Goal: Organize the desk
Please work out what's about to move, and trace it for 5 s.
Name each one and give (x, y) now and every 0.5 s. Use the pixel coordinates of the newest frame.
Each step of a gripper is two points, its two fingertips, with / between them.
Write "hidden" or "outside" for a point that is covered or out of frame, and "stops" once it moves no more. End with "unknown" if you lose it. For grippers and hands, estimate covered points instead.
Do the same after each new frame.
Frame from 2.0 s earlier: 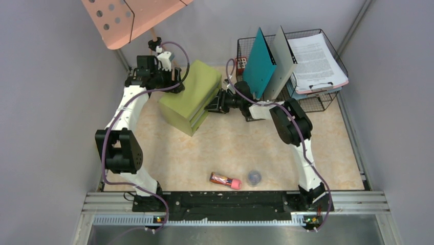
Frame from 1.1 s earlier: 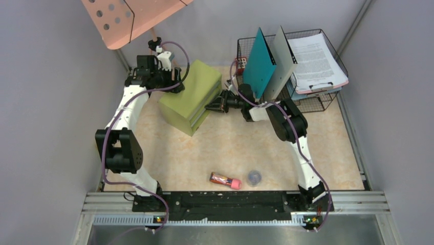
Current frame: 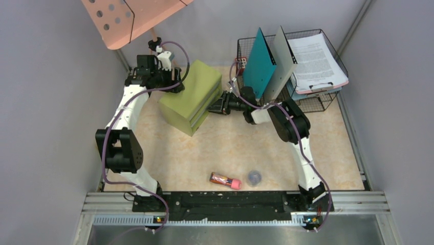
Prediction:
robot's left gripper: (173, 87)/(185, 89) (173, 87)/(185, 89) (173, 87)/(185, 89) (173, 86)/(185, 88) (176, 88)/(188, 90) (176, 89)/(189, 91) (170, 93)/(186, 97) (184, 96)/(200, 107) (185, 100)/(200, 113) (178, 103)/(194, 115) (175, 106)/(191, 119)
robot's right gripper: (207, 109)/(209, 110) (205, 104)/(207, 106) (205, 105)/(206, 106) (206, 105)/(207, 106) (208, 110)/(209, 110) (209, 114)/(210, 114) (208, 113)/(209, 113) (209, 113)/(210, 114) (209, 114)/(209, 114) (202, 125)/(202, 125) (208, 118)/(212, 117)

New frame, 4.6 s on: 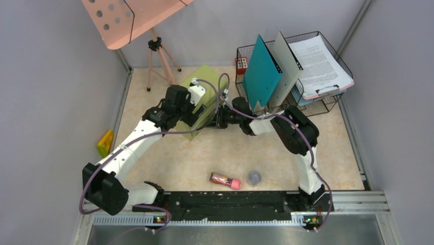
robot's left gripper: (177, 103)/(193, 116) (172, 108)/(188, 120) (149, 123)/(164, 135) (147, 112)/(167, 121) (145, 89)/(167, 94) (149, 81)/(169, 82) (153, 72)/(172, 73) (159, 69)/(177, 70) (164, 67)/(181, 68) stops
robot's right gripper: (203, 125)/(204, 125) (211, 115)/(216, 114) (217, 111)/(224, 107) (210, 112)/(216, 112) (212, 121)/(221, 112) (219, 117)/(225, 99) (225, 109)/(228, 93) (217, 122)/(216, 112) (206, 118)/(206, 112) stops

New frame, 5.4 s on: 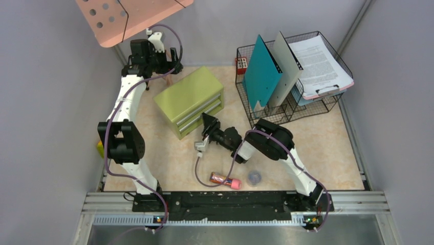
green drawer with black lining: (192, 112) (192, 112) (192, 112) (193, 113) (196, 116) (200, 120) stops
robot's left gripper: (165, 66)/(182, 67) (166, 66)/(182, 67) (170, 78)/(185, 77) (170, 78)/(185, 77) (170, 78)/(185, 77) (169, 78)/(185, 77) (166, 78)/(182, 78) (160, 84)/(177, 86) (148, 84)/(167, 88) (145, 97)/(165, 99) (144, 94)/(165, 96)
robot's right gripper: (203, 117)/(202, 113) (201, 115)/(201, 111) (201, 113)/(200, 112) (202, 114)/(202, 113) (205, 118)/(204, 117) (211, 125)/(211, 124) (215, 128)/(214, 123) (223, 124)/(222, 119) (220, 120)/(222, 107) (230, 171)/(231, 151) (227, 187)/(227, 167)

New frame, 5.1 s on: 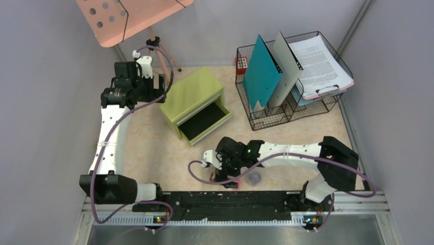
tube with pink cap: (225, 181) (226, 175) hidden hidden hidden hidden hidden (209, 124) stops
robot's left gripper: (144, 94)/(165, 95) (143, 88)/(164, 90) (142, 89)/(164, 90) (143, 88)/(164, 89) (142, 88)/(164, 89) (143, 86)/(165, 87) (148, 85)/(168, 86) (191, 99)/(205, 113) (242, 145)/(242, 166) (255, 166)/(251, 185) (256, 170)/(253, 183)
robot's right gripper: (226, 186)/(226, 167) (225, 178)/(225, 171) (212, 135)/(212, 126) (213, 128)/(209, 121) (209, 123)/(205, 116) (208, 121)/(204, 113) (210, 120)/(205, 103) (244, 107)/(253, 91) (270, 109)/(283, 99) (271, 122)/(284, 113) (271, 124)/(283, 115)

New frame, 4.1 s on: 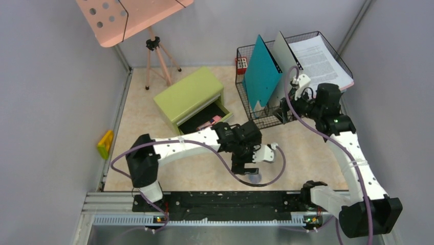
small round translucent container: (254, 178) hidden hidden hidden (195, 124) (191, 131) stops
robot's left gripper: (246, 154)/(244, 174) (257, 169)/(252, 188) (255, 169)/(252, 181) (233, 136)/(234, 149) (197, 117)/(203, 128) (189, 126)/(194, 137) (189, 126)/(195, 137) (190, 126)/(195, 137) (190, 126)/(195, 137) (188, 126)/(195, 139) (187, 120)/(195, 134)
robot's right gripper: (273, 112)/(286, 102) (271, 123)/(283, 115) stops

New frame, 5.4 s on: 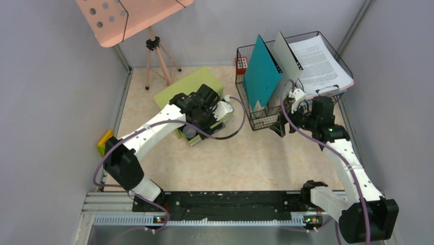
green drawer cabinet: (189, 102) (189, 102) (189, 102) (189, 102) (189, 102) (189, 102) (186, 100) (182, 96) (179, 93) stops
green drawer with black lining: (201, 122) (201, 122) (200, 120) (193, 113) (191, 111) (191, 111) (189, 109) (185, 106) (181, 102) stops
robot's left gripper: (202, 123)/(209, 137) (222, 140)/(226, 153) (215, 136)/(221, 149) (204, 126)/(211, 138) (201, 119)/(209, 131) (202, 119)/(210, 132) (192, 128)/(200, 141) (166, 128)/(176, 140) (163, 123)/(174, 134) (161, 121)/(175, 132) (158, 116)/(177, 127)
robot's right gripper: (270, 126)/(282, 117) (271, 125)/(284, 117) (271, 126)/(284, 118) (271, 127)/(284, 118) (271, 127)/(284, 118) (271, 127)/(284, 119) (271, 128)/(284, 119) (275, 127)/(288, 118) (264, 139)/(274, 128) (247, 136)/(254, 126) (242, 123)/(252, 111)

